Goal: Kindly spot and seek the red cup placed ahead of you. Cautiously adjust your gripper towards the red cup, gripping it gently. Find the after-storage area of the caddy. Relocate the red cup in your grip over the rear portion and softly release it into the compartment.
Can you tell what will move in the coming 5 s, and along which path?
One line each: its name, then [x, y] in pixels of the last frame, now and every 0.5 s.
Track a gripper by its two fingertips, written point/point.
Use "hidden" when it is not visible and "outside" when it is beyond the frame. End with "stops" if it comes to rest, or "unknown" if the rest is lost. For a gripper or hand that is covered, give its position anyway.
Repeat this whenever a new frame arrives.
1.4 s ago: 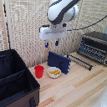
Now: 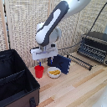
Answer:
red plastic cup: [39, 72] [39, 71] [37, 71] [35, 72] [33, 64] [32, 49] [23, 43] [13, 36] [6, 42] [6, 62] [10, 80]
gripper: [51, 63]/[42, 65] [49, 67]/[40, 69] [45, 72]/[39, 74] [40, 73]/[39, 73] [38, 66]/[38, 66] [38, 52]/[37, 52] [32, 41]/[32, 41] [20, 36]/[20, 36] [6, 43]/[6, 43] [9, 57]/[8, 57] unknown

